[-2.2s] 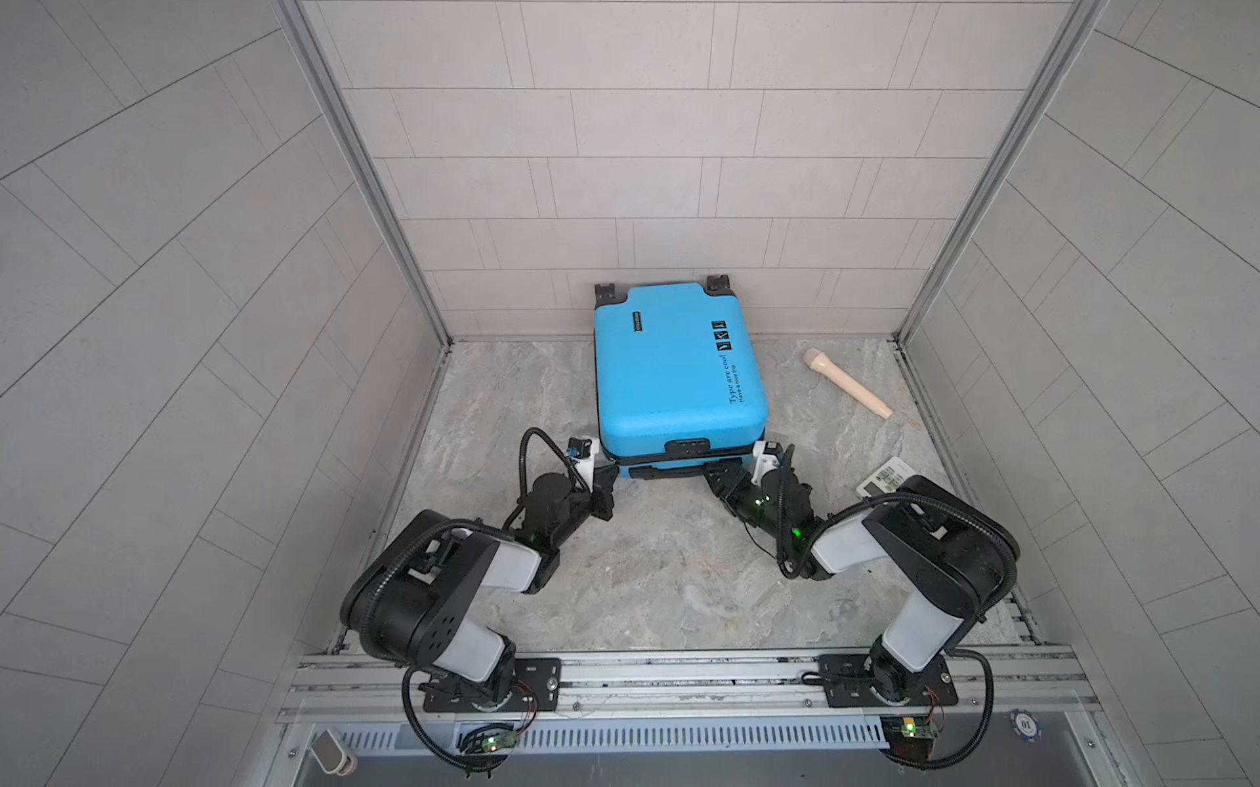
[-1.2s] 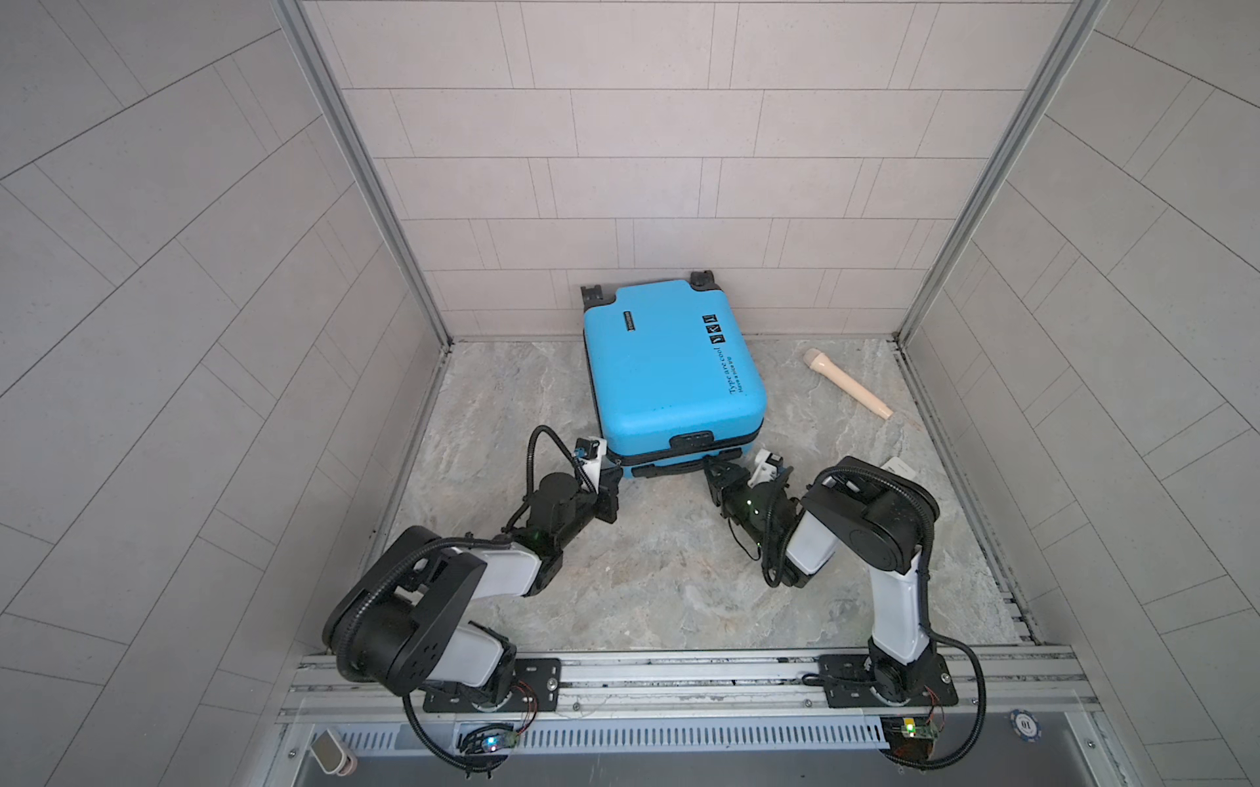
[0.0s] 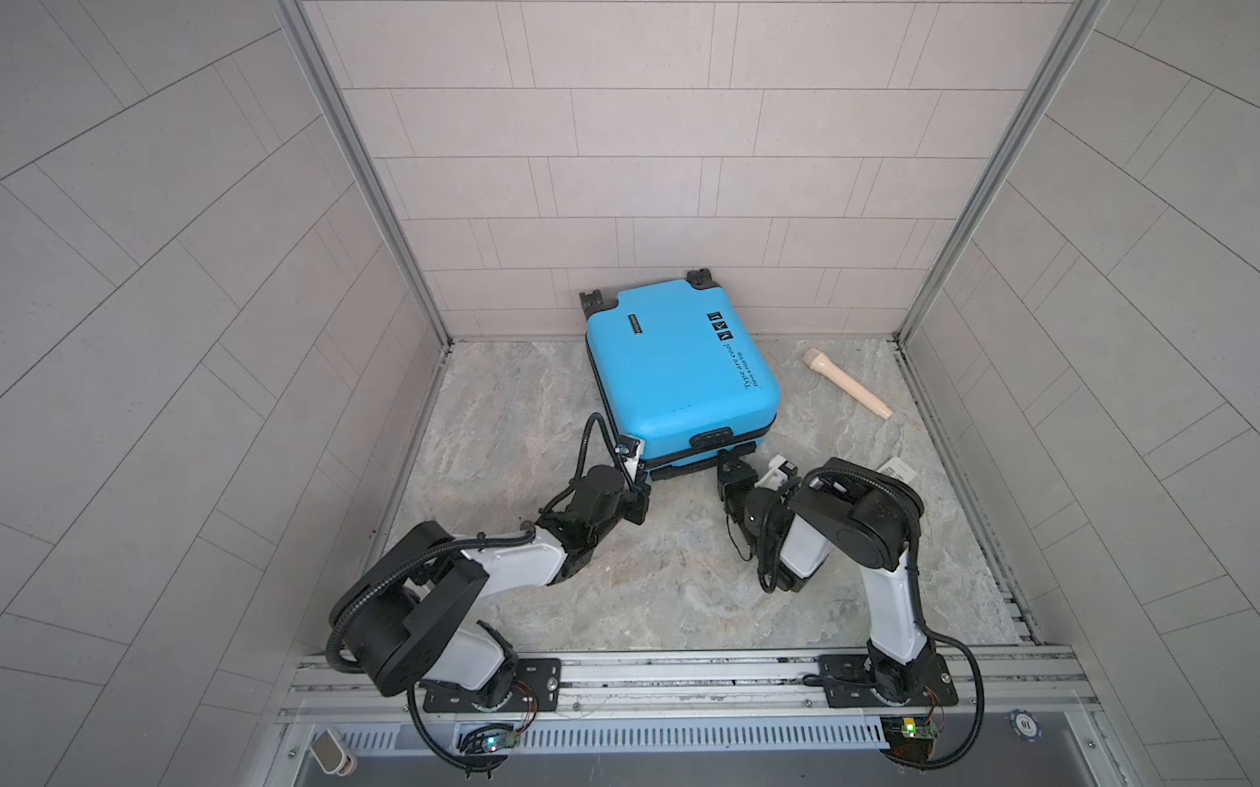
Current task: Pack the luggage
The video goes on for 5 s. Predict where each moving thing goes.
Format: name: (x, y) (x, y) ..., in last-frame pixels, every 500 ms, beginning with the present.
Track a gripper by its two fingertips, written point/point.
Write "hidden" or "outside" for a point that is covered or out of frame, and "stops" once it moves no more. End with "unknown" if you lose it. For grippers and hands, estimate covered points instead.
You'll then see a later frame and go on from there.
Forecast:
left gripper: (642, 470)/(650, 474) (636, 474)/(644, 478) (620, 478)/(633, 482) (589, 483)/(616, 488) (577, 487)/(609, 493) (593, 490)/(614, 496) (597, 483)/(614, 488) (600, 478)/(613, 482) (598, 476)/(608, 480) (604, 483)/(614, 487) (610, 483)/(622, 490)
right gripper: (719, 458)/(728, 454) (712, 462)/(722, 457) (704, 467)/(714, 461) (694, 473)/(703, 467) (688, 477)/(697, 471) (689, 480)/(699, 474) (690, 480)/(700, 474) stops

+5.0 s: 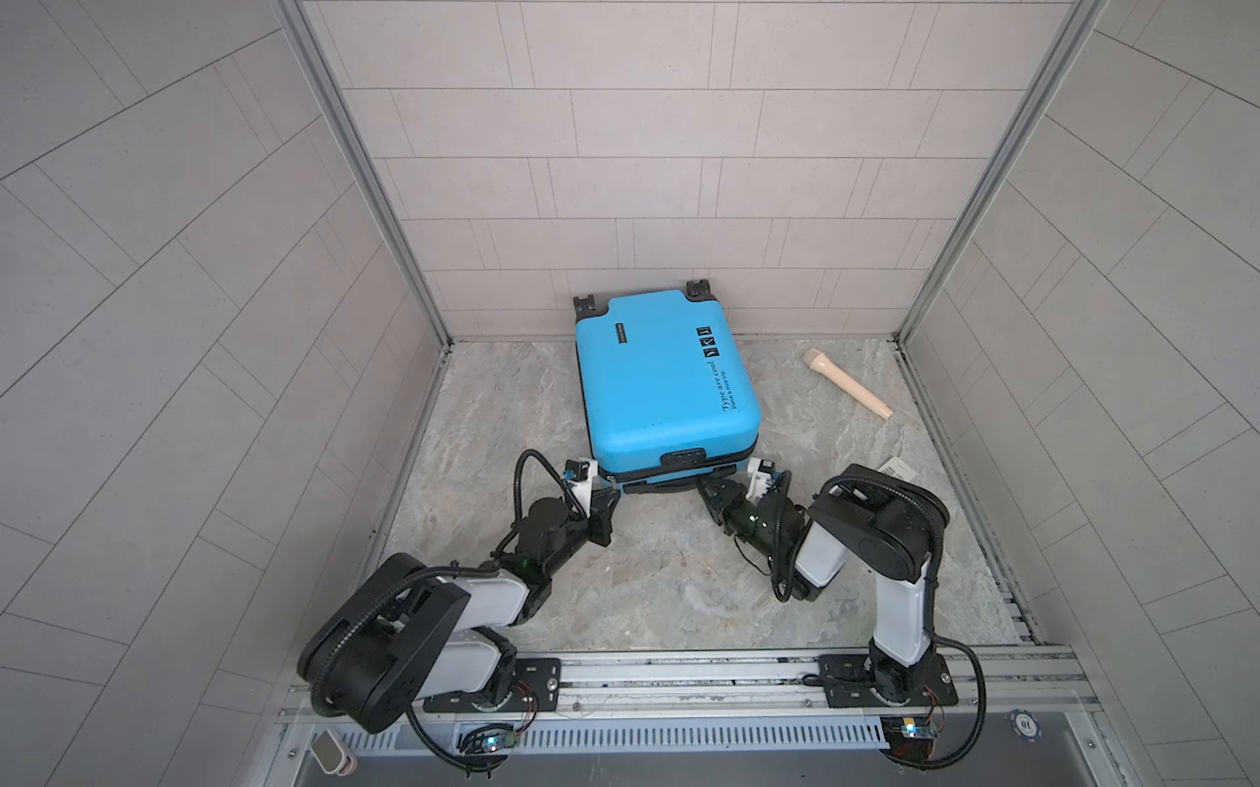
blue suitcase: (667, 386) (669, 383) (670, 381) (671, 380) (673, 378) (672, 376) (667, 377) (662, 378) (661, 378) (641, 380) (609, 404)
left gripper: (608, 484)/(620, 490) (617, 479)/(629, 487) (614, 475)/(625, 482) (613, 472)/(623, 478) (617, 472)/(627, 478) (624, 474)/(634, 480) (629, 476)/(638, 481) (632, 478)/(640, 482) (636, 478)/(643, 482) (629, 482)/(638, 486) (670, 443)/(699, 435)
right gripper: (699, 482)/(709, 476) (702, 478)/(712, 472) (703, 476)/(713, 470) (703, 475)/(713, 469) (704, 474)/(714, 468) (706, 471)/(716, 465) (708, 468)/(717, 462) (709, 465)/(719, 459) (709, 462)/(719, 457) (698, 461)/(708, 455) (649, 512)/(659, 504)

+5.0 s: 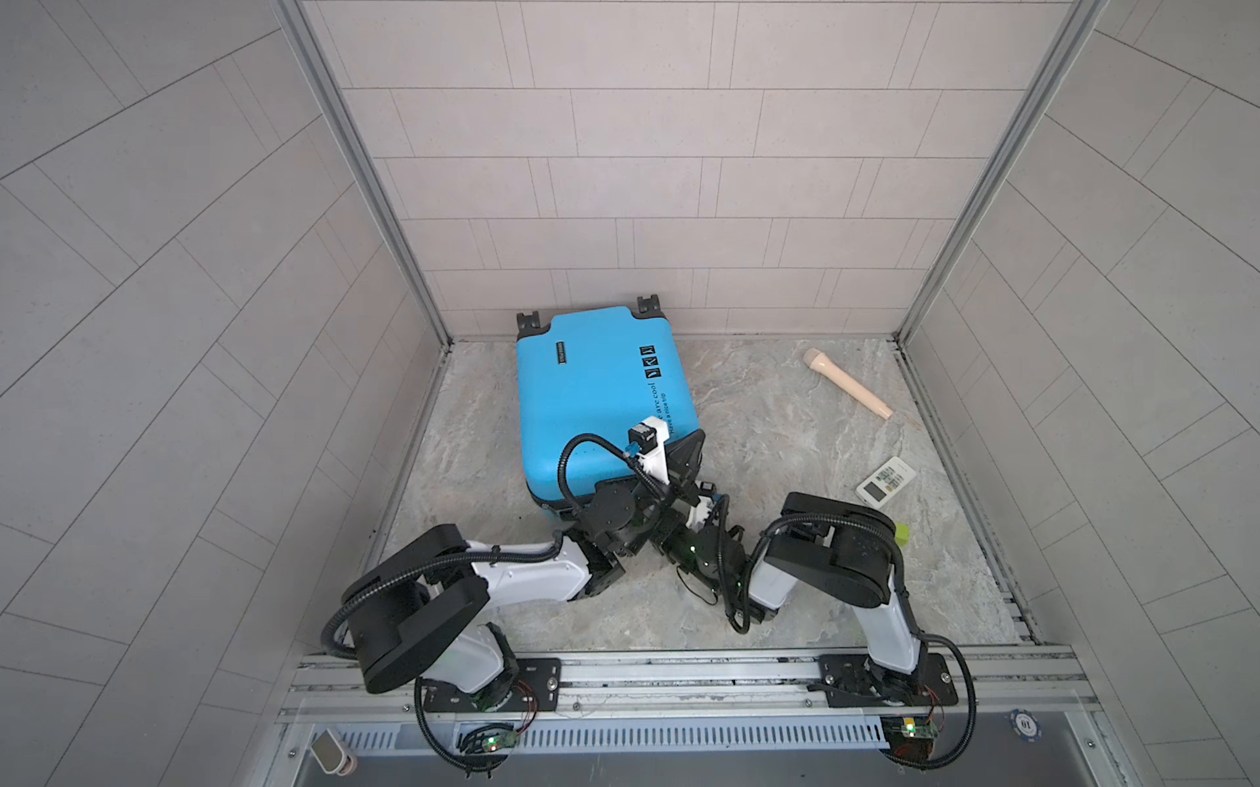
blue suitcase: (606, 405) (622, 403) (630, 403) (638, 402) (642, 401) (636, 398) stops
left gripper: (673, 441)/(703, 431) (630, 409)/(671, 407) (600, 425)/(633, 421) (571, 442)/(595, 435) (548, 453)/(565, 446) (551, 446)/(567, 444) (554, 440)/(568, 442) (552, 391)/(567, 402) (519, 335)/(533, 352) (529, 323)/(543, 338) (537, 324)/(551, 337)
right gripper: (646, 515)/(656, 508) (671, 500)/(681, 494) (676, 488)/(685, 478) (680, 476)/(688, 462) (683, 468)/(691, 450) (683, 474)/(694, 459) (683, 481)/(696, 467) (643, 520)/(668, 505) (628, 522)/(652, 508) stops

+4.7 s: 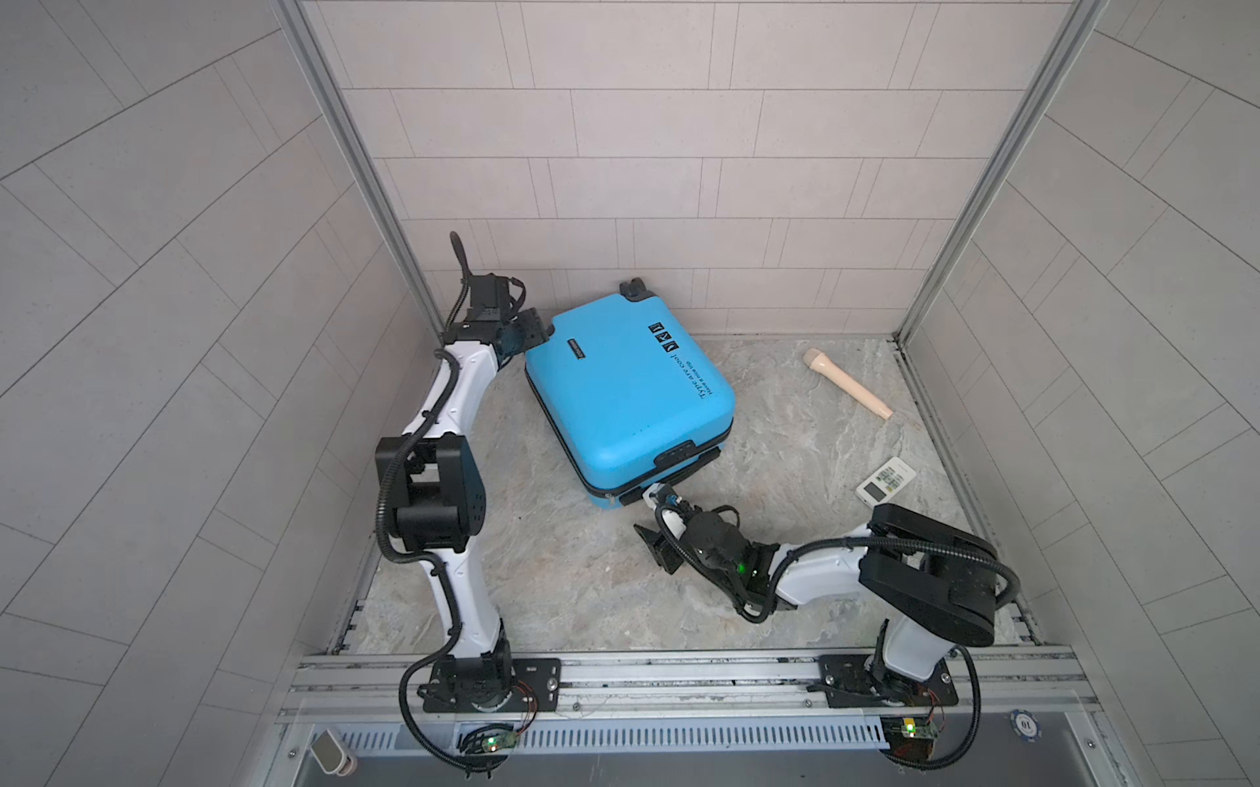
left gripper: (533, 319)/(547, 333) (543, 331)/(557, 342) (546, 335)/(557, 348) (547, 336)/(557, 350) (552, 345)/(562, 360) (567, 352)/(576, 368) (585, 355)/(594, 372) (604, 358)/(612, 376) stops
right gripper: (634, 525)/(656, 510) (622, 517)/(642, 506) (621, 516)/(639, 504) (623, 514)/(640, 502) (654, 484)/(668, 473) (662, 471)/(675, 461) (642, 482)/(658, 471) (622, 494)/(642, 482) (620, 489)/(637, 479) (618, 483)/(631, 476) (614, 480)/(626, 474)

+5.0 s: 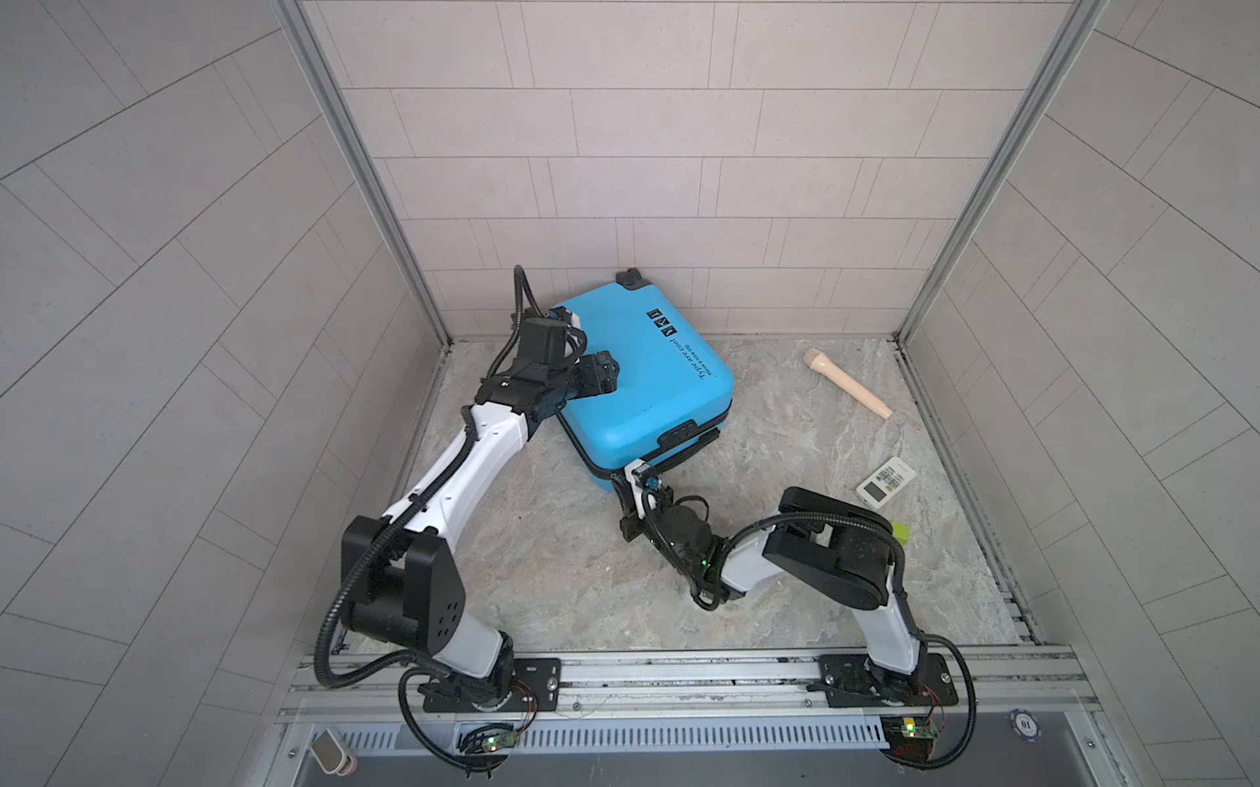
right gripper: (614, 480)/(626, 474) (611, 485)/(623, 477) (606, 484)/(618, 476) (598, 480)/(610, 473) (587, 481)/(600, 474) (578, 484)/(594, 476) (578, 481)/(593, 475) (584, 477)/(596, 472) (589, 474)/(598, 470) (602, 472)/(612, 468) (624, 472)/(633, 468)

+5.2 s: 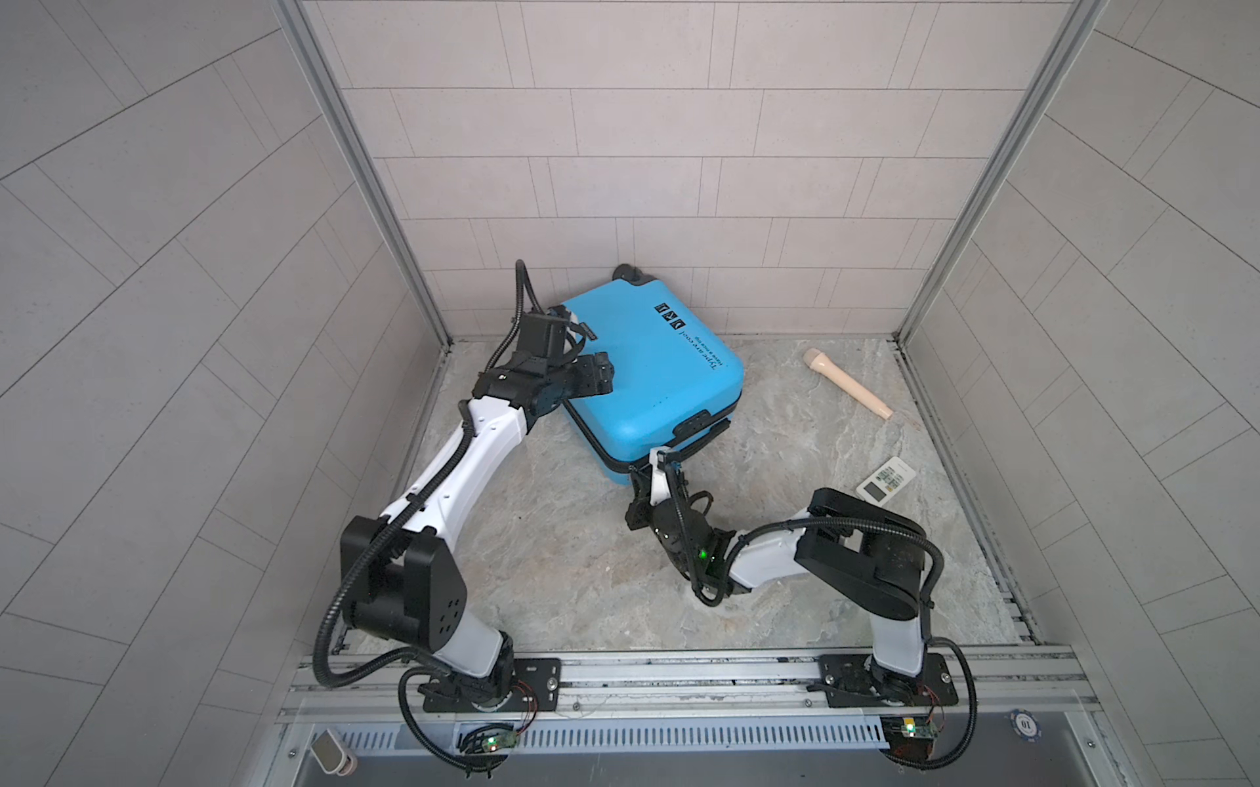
blue suitcase: (638, 376) (664, 376) (673, 378) (669, 371) (663, 362) (658, 348) (652, 343) stops
left gripper: (604, 358)/(612, 378) (689, 344)/(685, 368) (744, 331)/(736, 354) (732, 332)/(726, 355) (721, 330)/(715, 354) (709, 323)/(703, 348) (700, 317)/(696, 343) (679, 329)/(677, 354) (592, 350)/(599, 371) (555, 358)/(565, 375) (554, 354)/(564, 370)
right gripper: (632, 472)/(642, 468) (689, 468)/(699, 464) (713, 470)/(722, 464) (716, 461)/(726, 455) (724, 444)/(733, 439) (740, 413)/(748, 409) (742, 398)/(750, 394) (738, 407)/(748, 399) (750, 373)/(760, 364) (740, 363)/(750, 353) (740, 362)/(749, 352)

